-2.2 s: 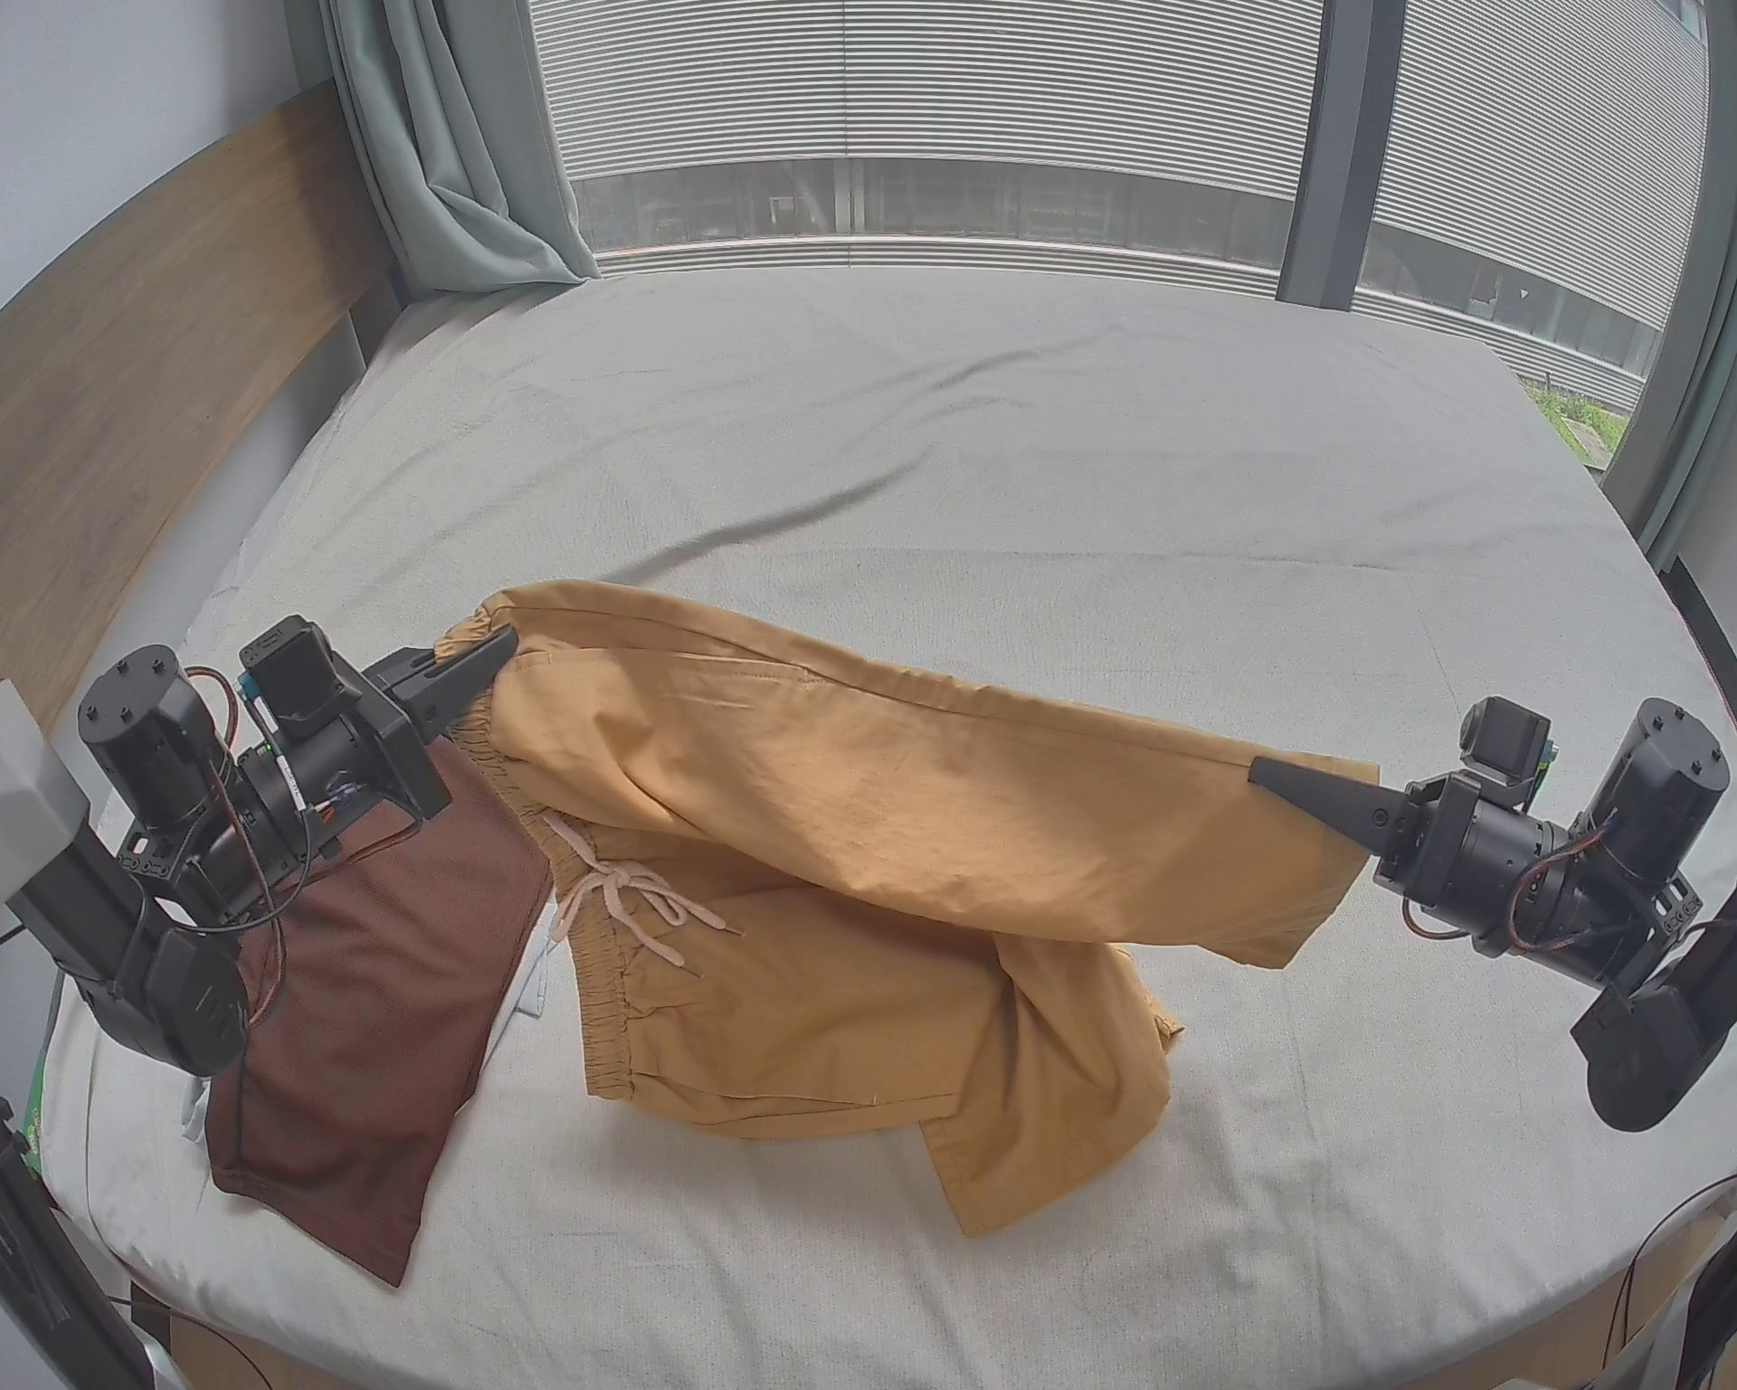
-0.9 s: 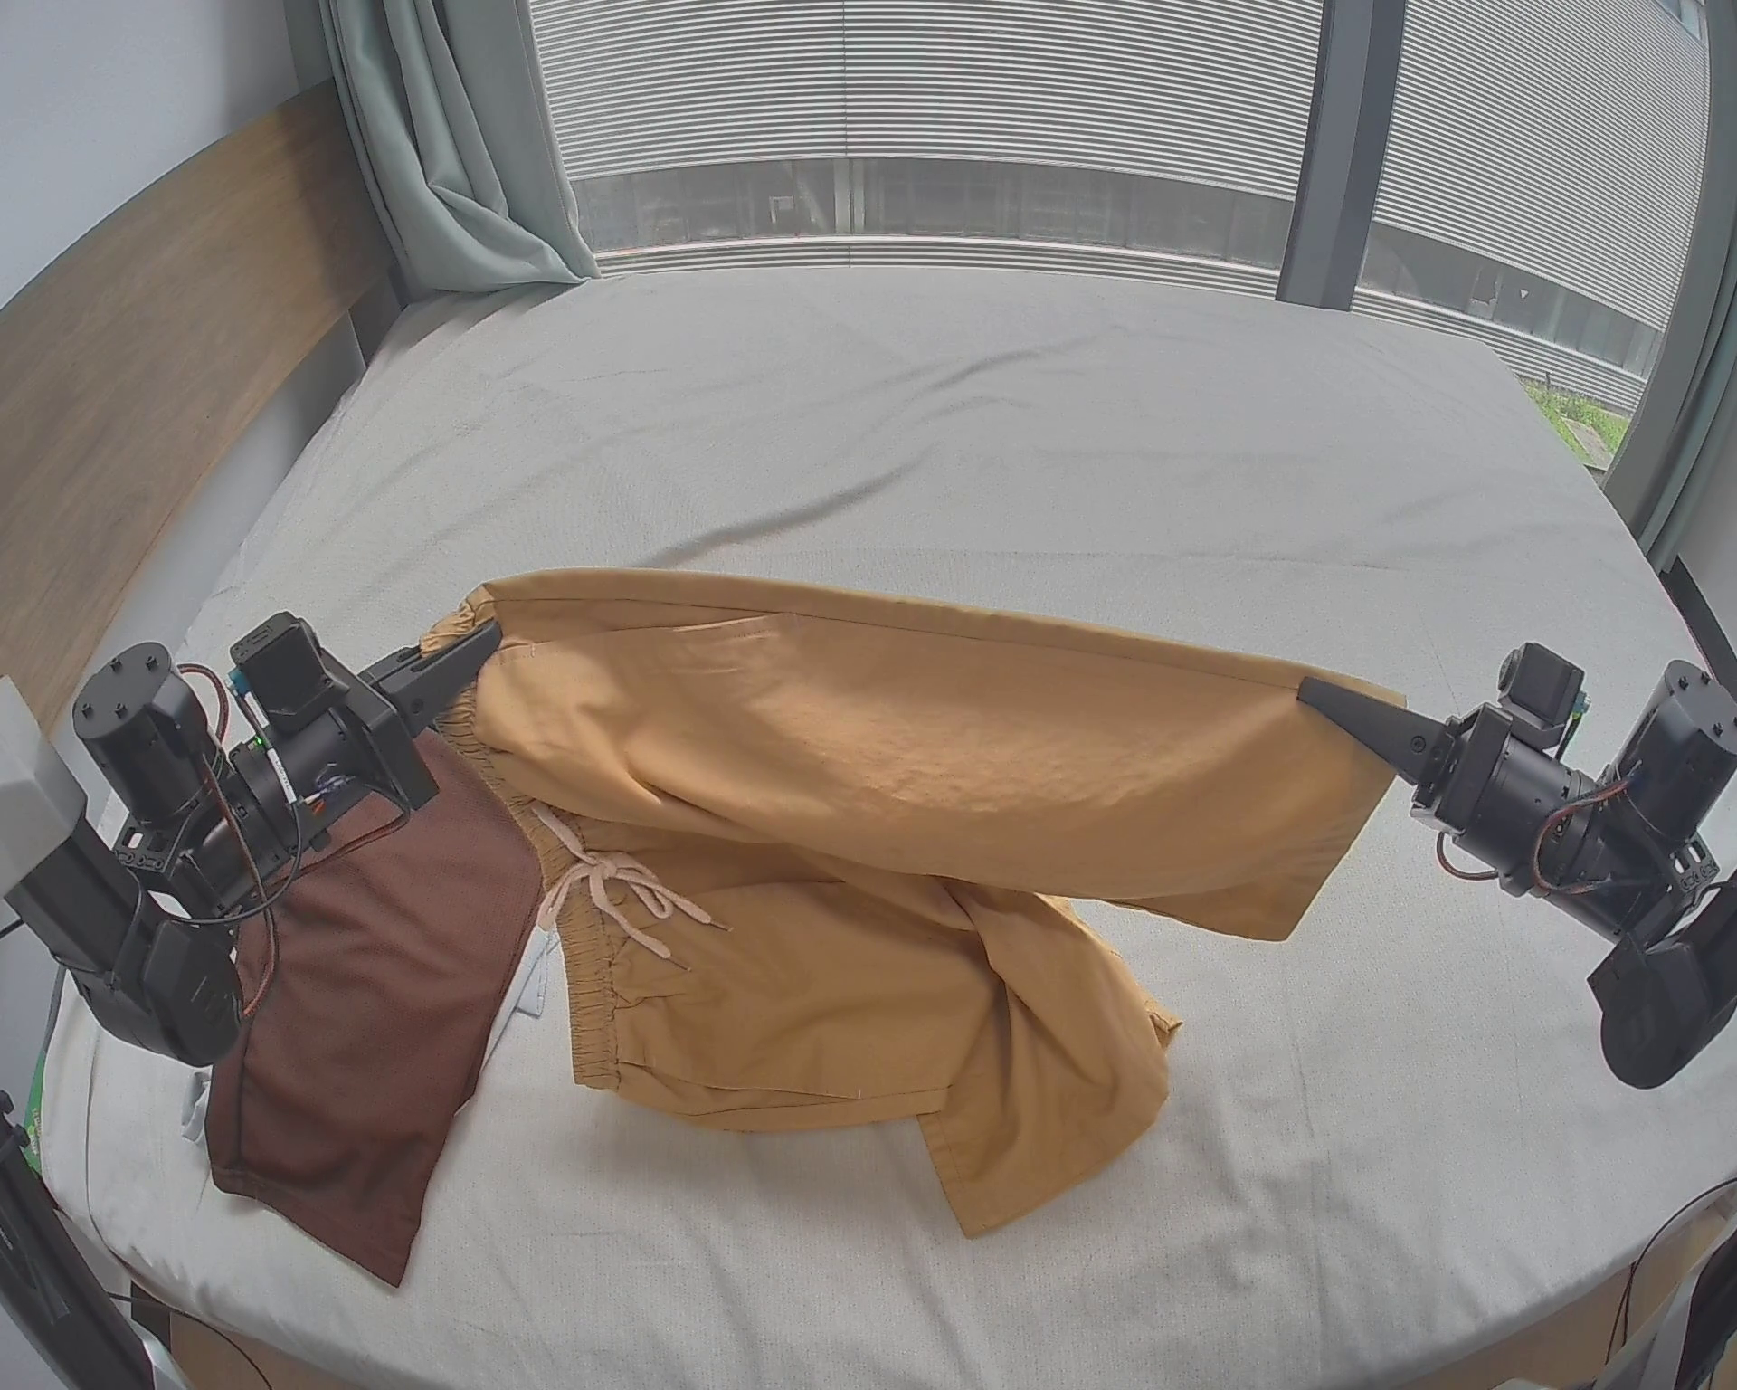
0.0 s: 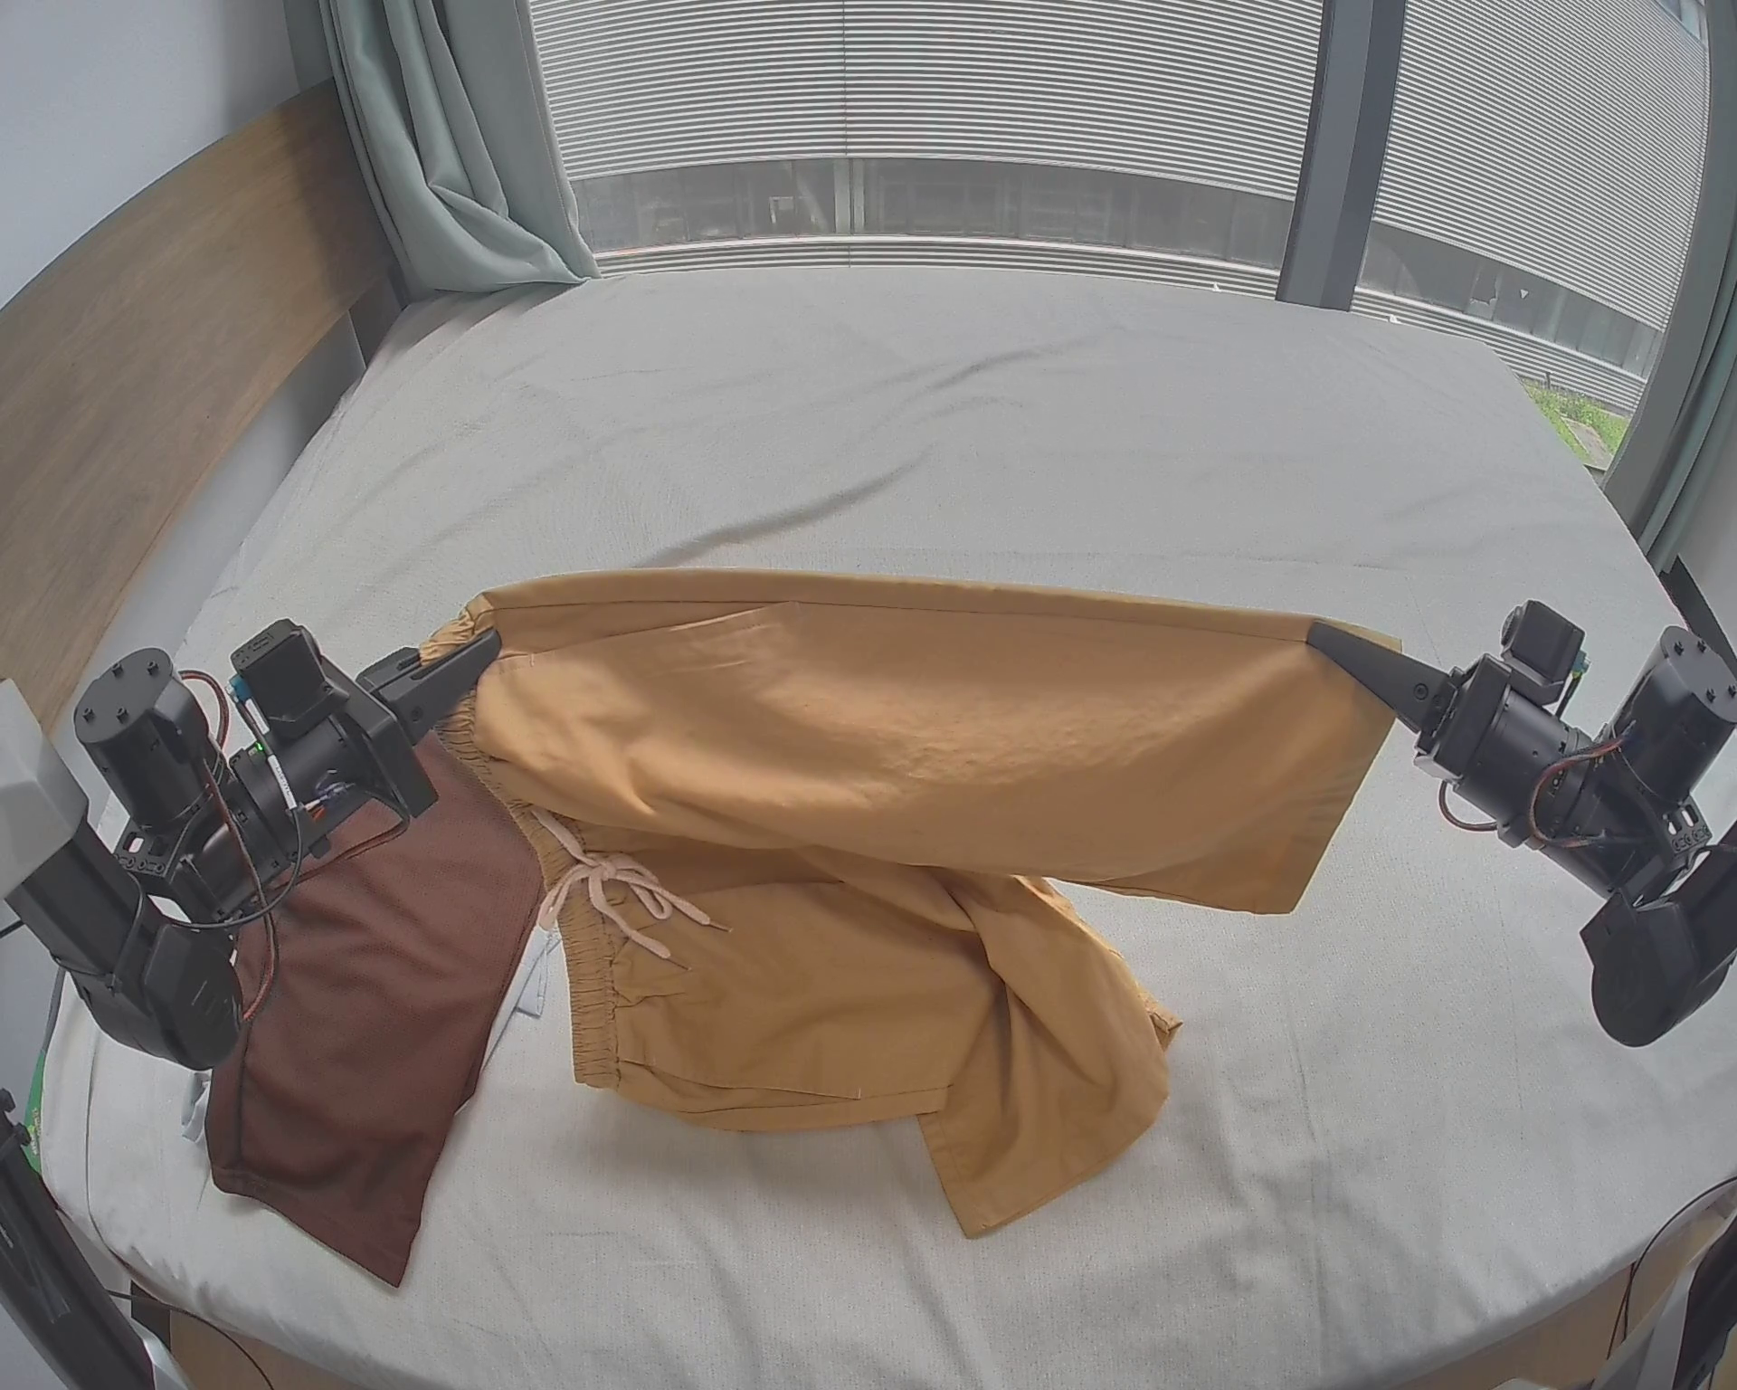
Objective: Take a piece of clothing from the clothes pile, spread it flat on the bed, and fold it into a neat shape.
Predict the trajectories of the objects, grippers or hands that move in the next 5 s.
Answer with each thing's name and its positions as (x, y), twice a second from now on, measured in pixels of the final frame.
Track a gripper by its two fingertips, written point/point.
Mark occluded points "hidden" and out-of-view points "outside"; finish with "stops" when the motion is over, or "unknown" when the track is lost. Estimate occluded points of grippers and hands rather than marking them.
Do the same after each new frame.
tan drawstring shorts: (885, 831) (885, 833) (881, 833) (881, 833) (884, 840) (886, 844) (886, 844) (885, 846) (883, 853) (877, 878) (877, 885)
robot's left gripper: (487, 640)/(492, 643) (489, 655)/(493, 657) (502, 668)/(506, 670) (514, 648)/(518, 649) (531, 649)/(536, 649) (548, 648)/(552, 647) (571, 616)/(575, 615) (581, 629)/(585, 627) (582, 631)/(598, 625) (570, 650)/(638, 620) (556, 703)/(626, 670)
robot's right gripper: (1317, 628)/(1317, 629) (1312, 622)/(1313, 624) (1300, 606)/(1301, 608) (1268, 593)/(1269, 594) (1237, 597)/(1238, 599) (1217, 594)/(1219, 595) (1194, 595)/(1196, 596) (1187, 594)/(1189, 595) (1189, 592)/(1191, 593) (1188, 595)/(1221, 611) (1182, 667)/(1221, 679)

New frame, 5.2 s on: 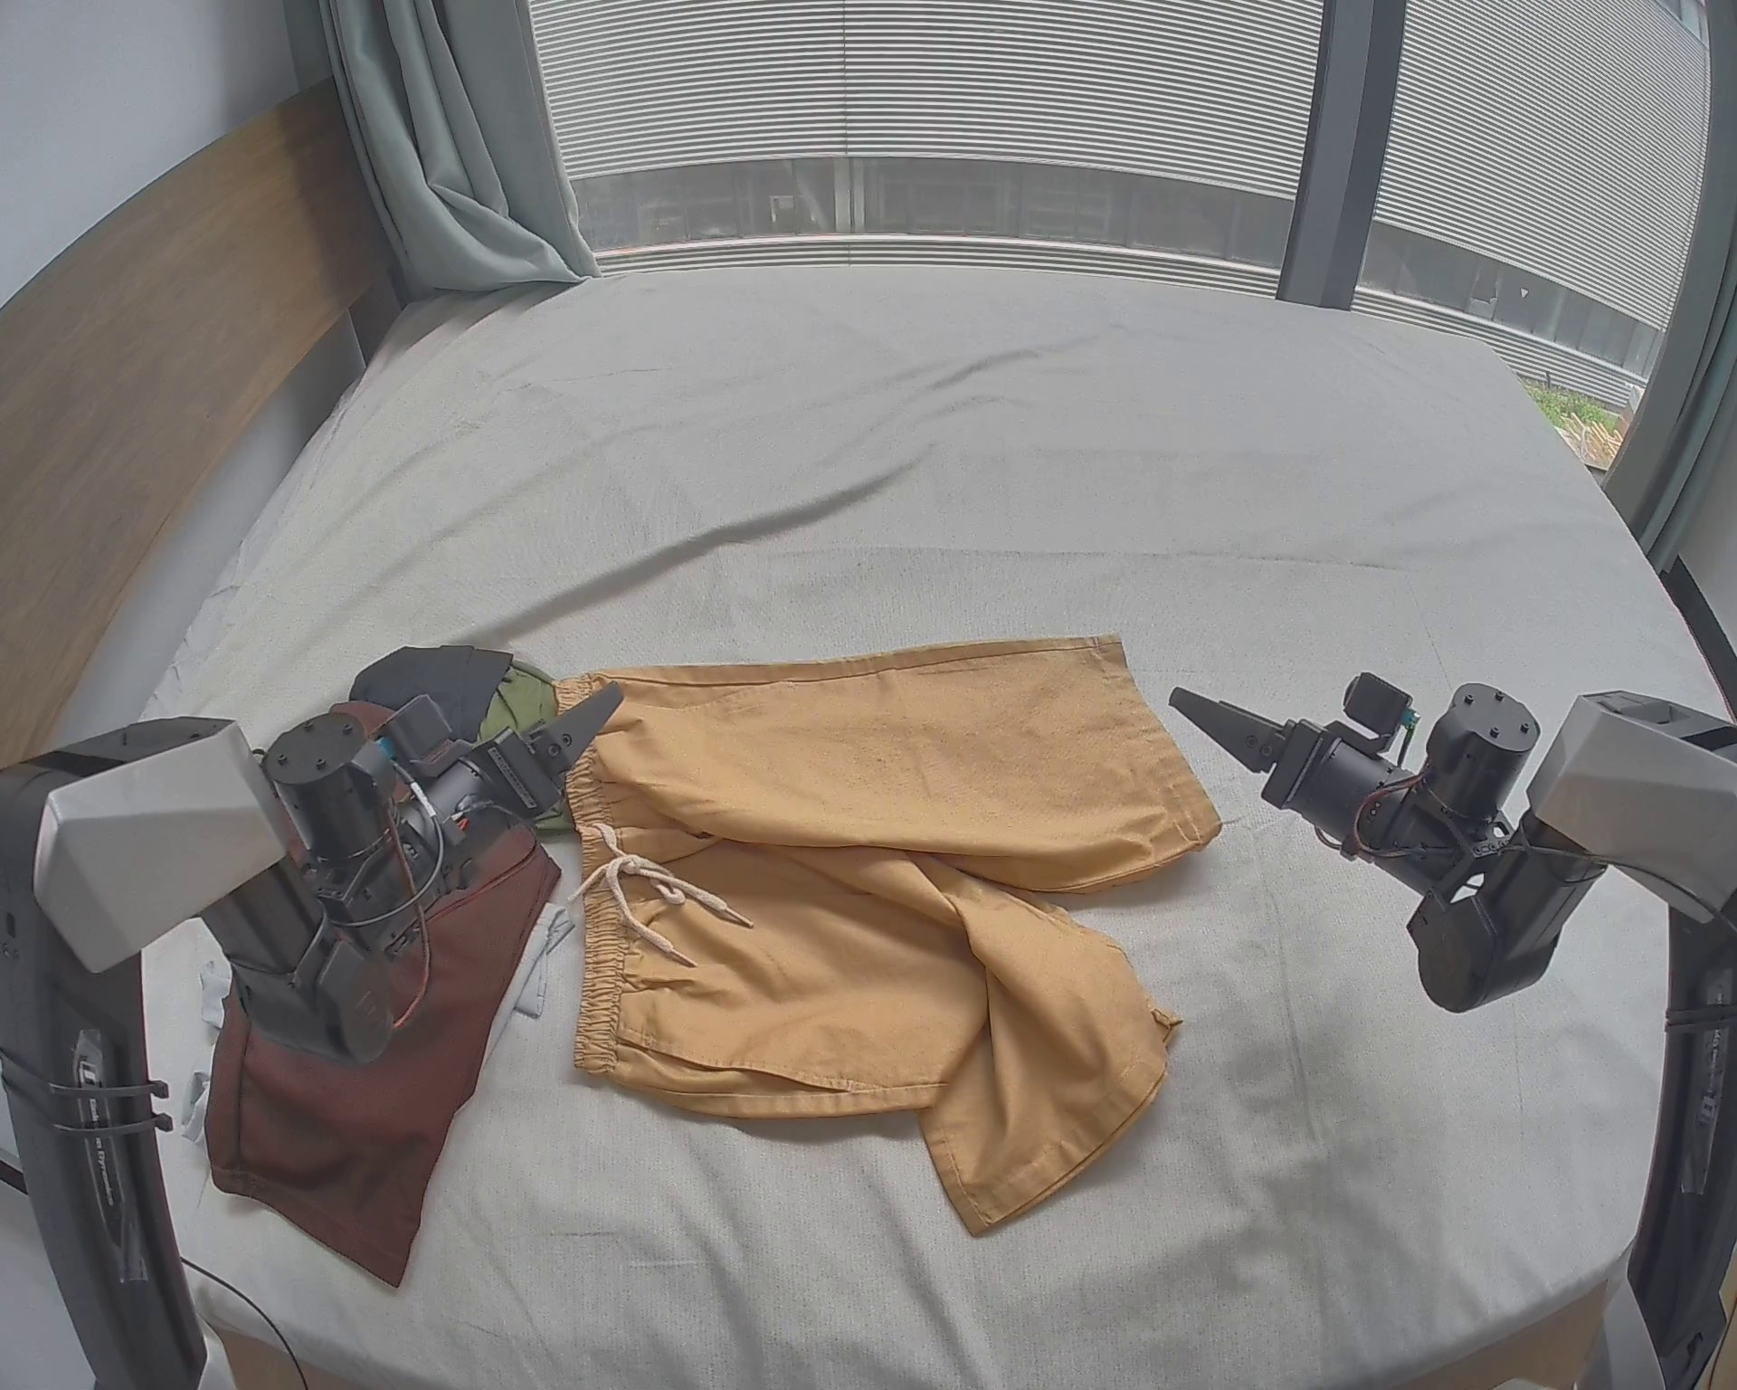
robot's left gripper: (547, 730)/(618, 697) (515, 744)/(585, 714) (487, 779)/(558, 794) (490, 858)/(563, 907) (504, 919)/(577, 980) (514, 957)/(586, 1014) (522, 979)/(593, 1035) stops
robot's right gripper: (1179, 693)/(1223, 705) (1182, 734)/(1227, 742) (1193, 843)/(1240, 835) (1202, 837)/(1248, 827) (1195, 847)/(1242, 836) (1184, 887)/(1233, 879) (1170, 933)/(1222, 929) (1162, 978)/(1212, 997) (1151, 1007)/(1202, 1031) (1110, 1045)/(1164, 1067) (1098, 997)/(1152, 1024)

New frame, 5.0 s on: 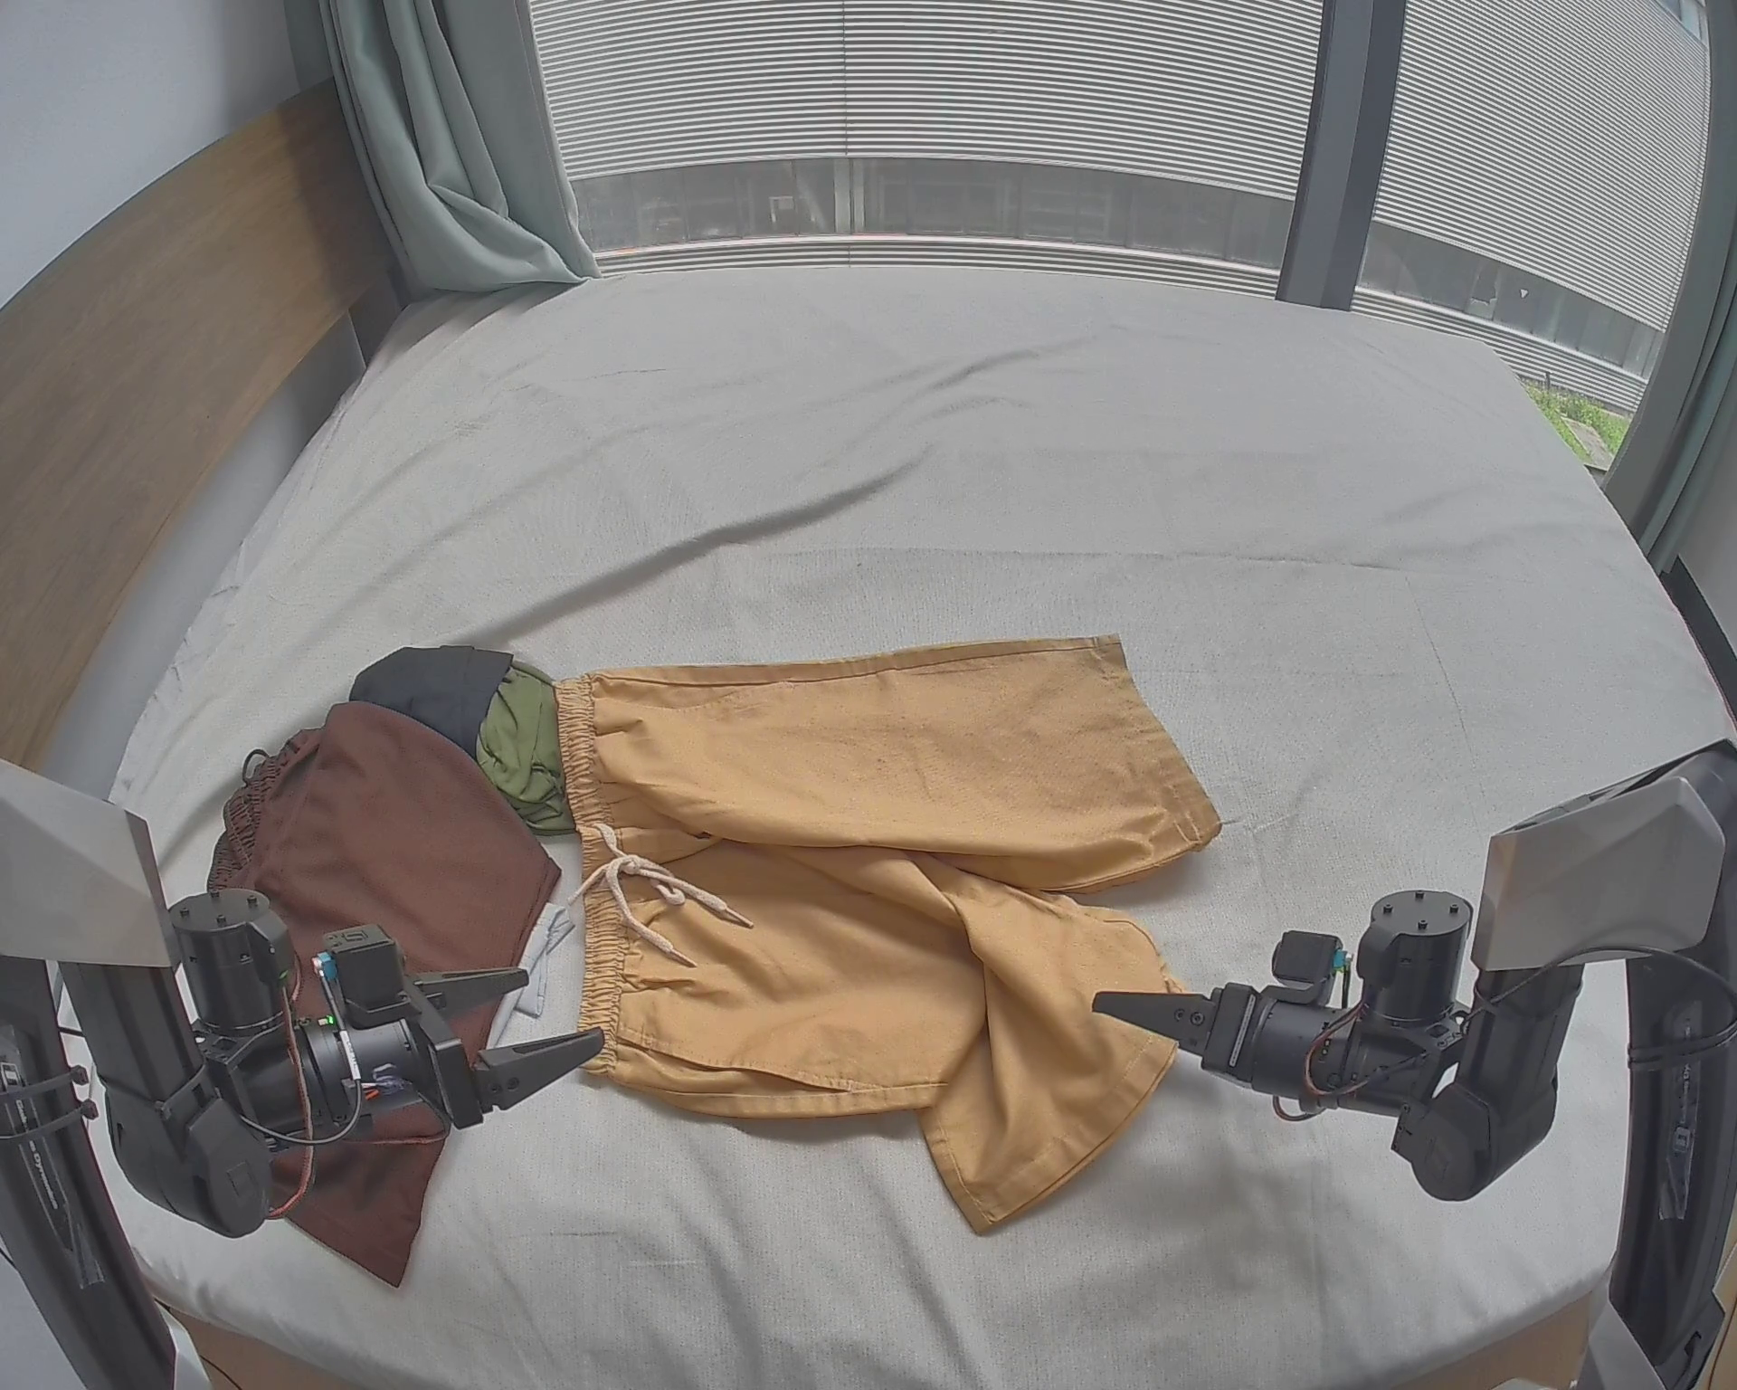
robot's left gripper: (527, 980)/(599, 1039) (528, 980)/(600, 1040) (529, 982)/(601, 1042) (530, 984)/(602, 1043) (535, 992)/(606, 1050) (536, 993)/(607, 1052) (536, 992)/(608, 1051) (539, 1002)/(610, 1059) (555, 1035)/(623, 1071) (562, 1047)/(631, 1071) (577, 1048)/(652, 1050)
robot's right gripper: (1098, 997)/(1152, 1024) (1116, 956)/(1171, 987) (1171, 929)/(1174, 931) (1182, 848)/(1185, 850) (1172, 824)/(1175, 826) (1166, 817)/(1168, 818) (1149, 794)/(1212, 812) (1156, 878)/(1221, 879) (1155, 911)/(1221, 899) stops

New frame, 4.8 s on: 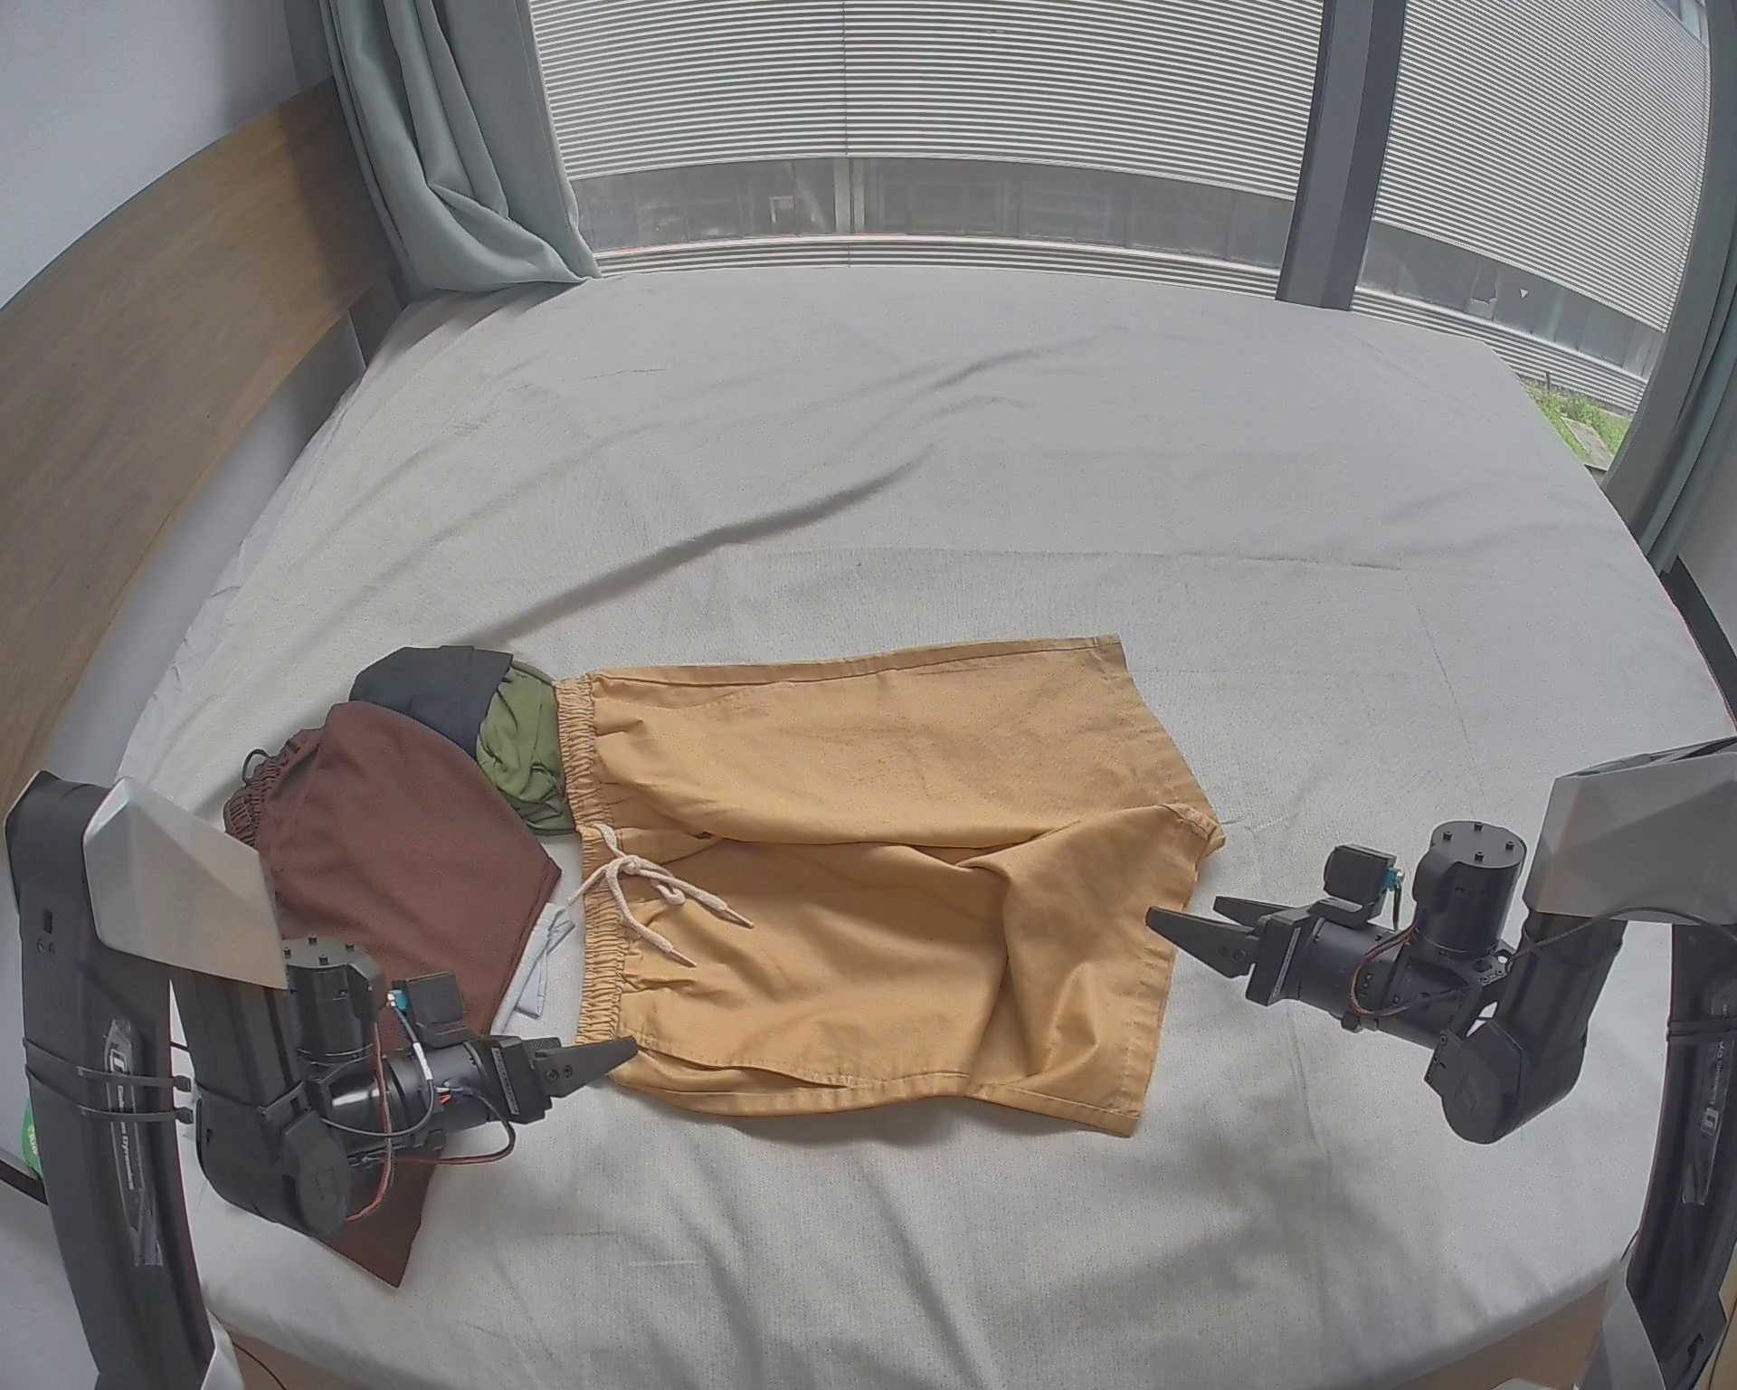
robot's left gripper: (562, 1047)/(634, 1051) (585, 1055)/(658, 1055) (621, 1061)/(639, 1061) (620, 1051)/(626, 1051) (620, 1048)/(626, 1049) (621, 1048)/(626, 1048) (620, 1048)/(625, 1048) (620, 1048)/(626, 1048) (620, 1049)/(626, 1049) (614, 1046)/(619, 1046) (593, 1067)/(598, 1068)
robot's right gripper: (1153, 910)/(1219, 898) (1152, 913)/(1218, 901) (1152, 920)/(1218, 908) (1151, 1018)/(1209, 1001) (1120, 1086)/(1179, 1069) (1099, 1111)/(1159, 1093) (1068, 1128)/(1128, 1107) (1072, 1123)/(1131, 1100) (1106, 1099)/(1113, 1096) (1147, 1108)/(1150, 1107) (1215, 1100)/(1218, 1099)

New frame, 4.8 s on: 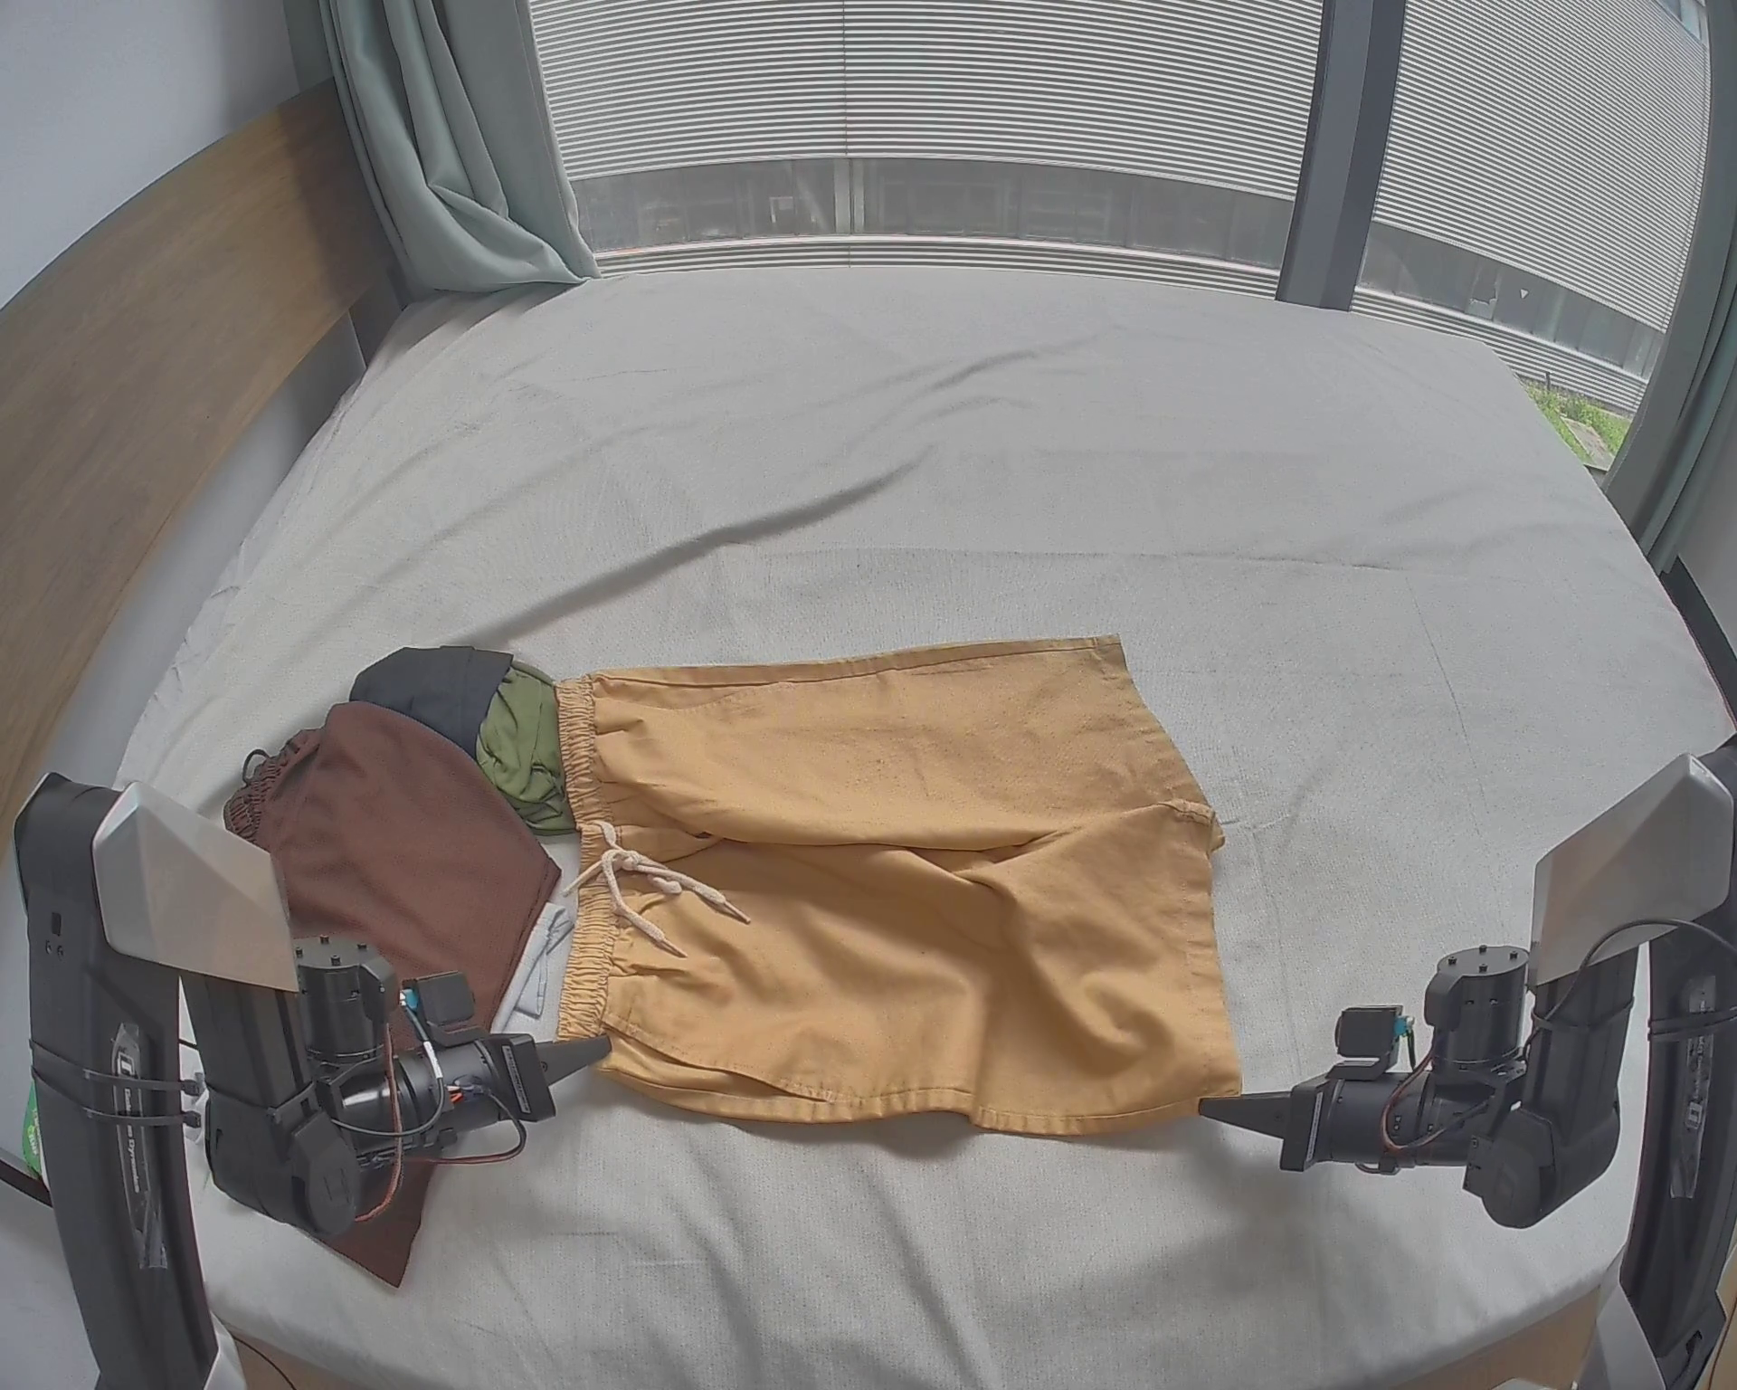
tan drawstring shorts: (893, 893) (895, 912) (898, 930) (898, 939) (898, 942) (898, 942) (898, 942) (899, 945) stops
robot's left gripper: (602, 1046)/(607, 1046) (585, 1098)/(590, 1099) (569, 1111)/(574, 1112) (571, 1132)/(581, 1136) (548, 1123)/(618, 1149) (575, 1131)/(591, 1137) (582, 1131)/(587, 1133) (583, 1132)/(588, 1133) (570, 1152)/(574, 1154) (565, 1173)/(569, 1175) (561, 1158)/(565, 1162)
robot's right gripper: (1203, 1102)/(1206, 1101) (1226, 1119)/(1230, 1118) (1243, 1161)/(1247, 1159) (1247, 1169)/(1252, 1167) (1213, 1180)/(1277, 1147) (1207, 1170)/(1270, 1136) (1199, 1166)/(1258, 1131) (1231, 1158)/(1234, 1156) (1249, 1180)/(1252, 1178) stops

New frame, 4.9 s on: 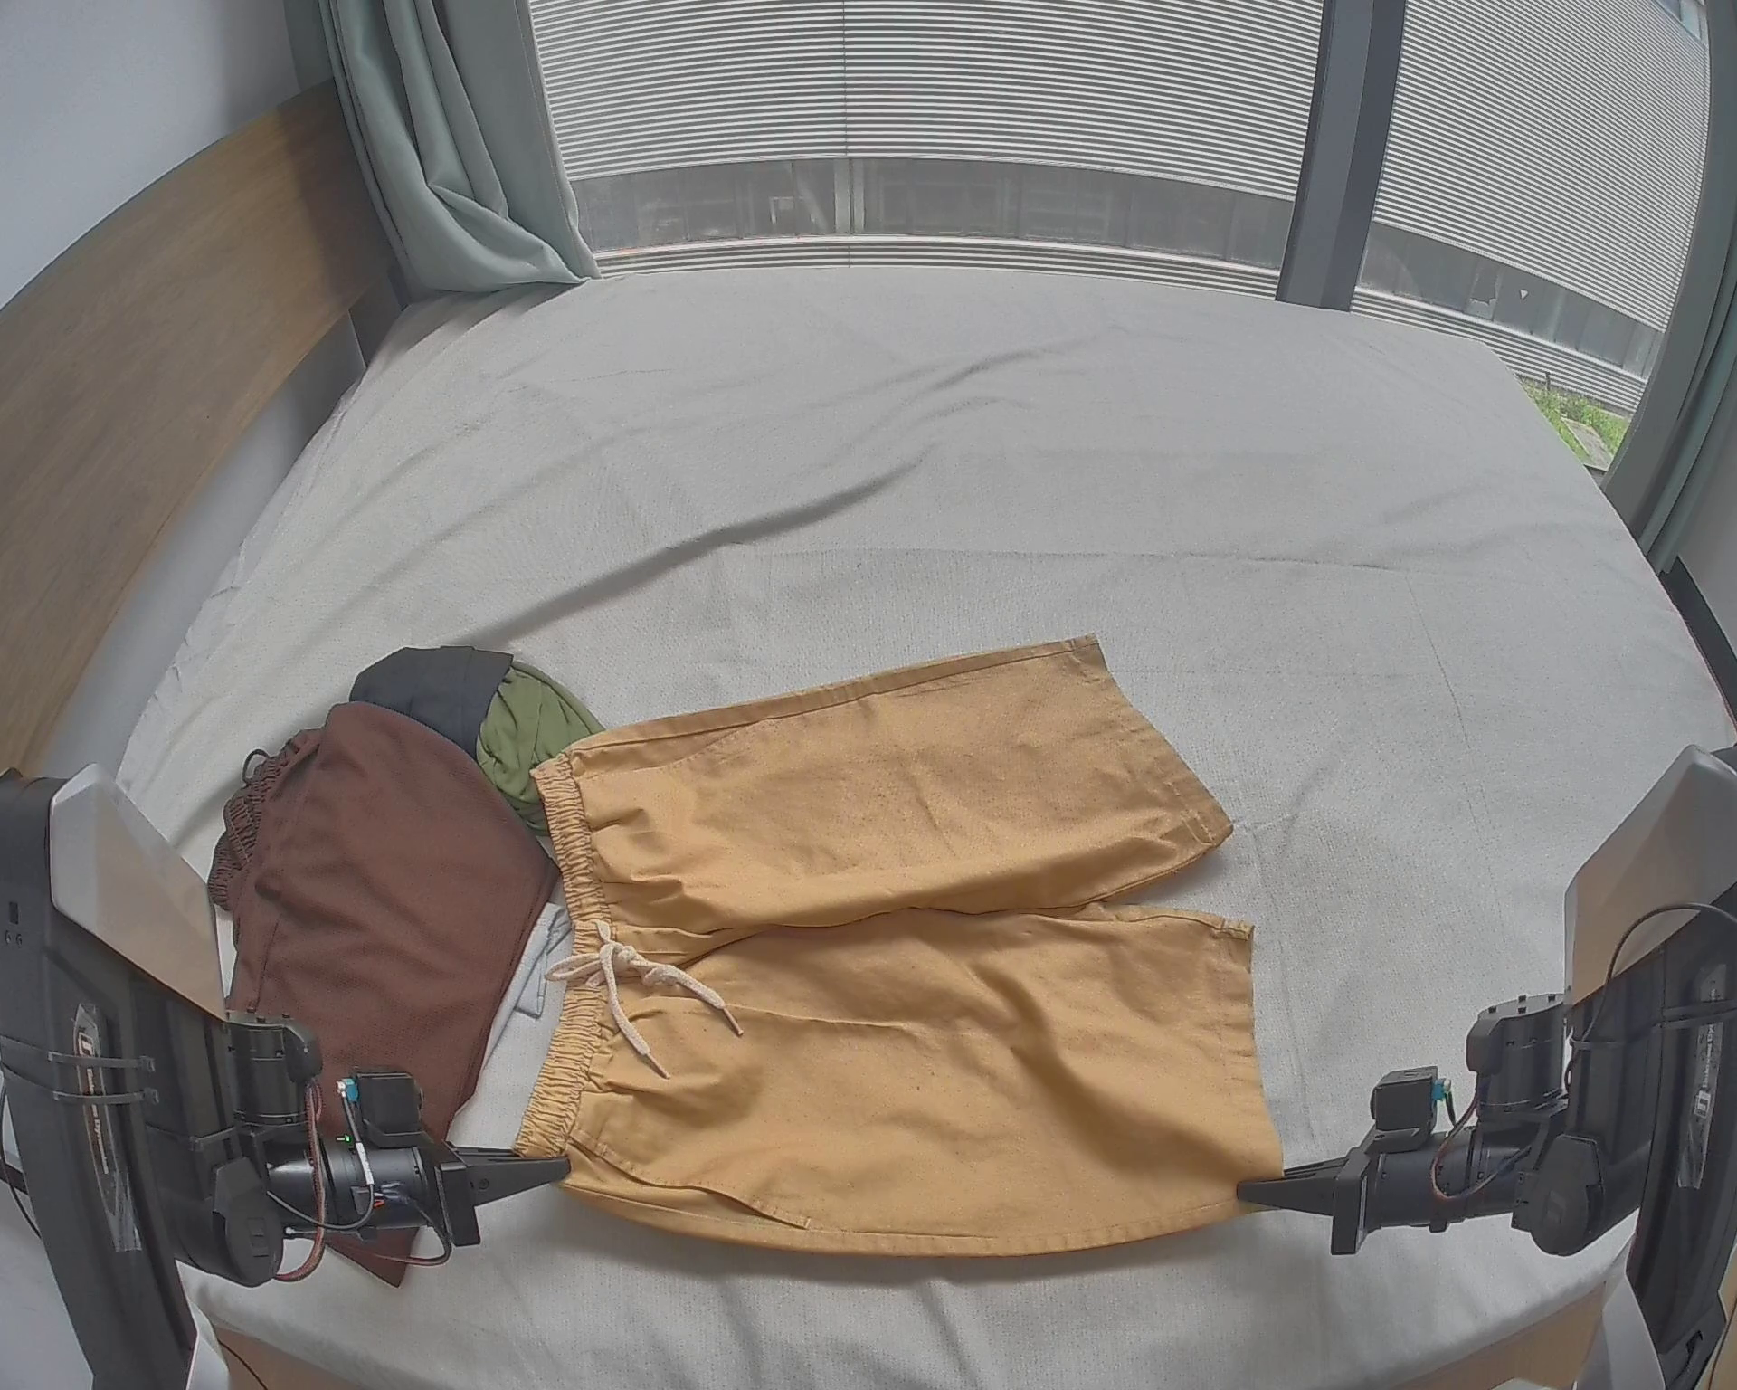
tan drawstring shorts: (901, 961) (898, 947) (899, 933) (901, 918) (902, 909) (904, 909) (904, 907) (896, 882) (889, 843) (888, 830) (890, 824)
robot's left gripper: (561, 1167)/(565, 1169) (558, 1103)/(561, 1105) (552, 1039)/(556, 1041) (548, 1017)/(552, 1019) (544, 997)/(548, 998) (539, 990)/(543, 991) (538, 985)/(541, 986) (533, 970)/(537, 971) (517, 928)/(521, 929) (512, 900)/(517, 900) (508, 883)/(512, 882)
robot's right gripper: (1241, 1187)/(1244, 1184) (1250, 1130)/(1253, 1127) (1258, 1050)/(1261, 1048) (1265, 1038)/(1267, 1035) (1269, 1045)/(1271, 1041) (1275, 1045)/(1277, 1042) (1282, 1040)/(1284, 1036) (1275, 971)/(1278, 968) (1259, 863)/(1262, 861) (1254, 784)/(1257, 783) (1245, 731)/(1248, 731)

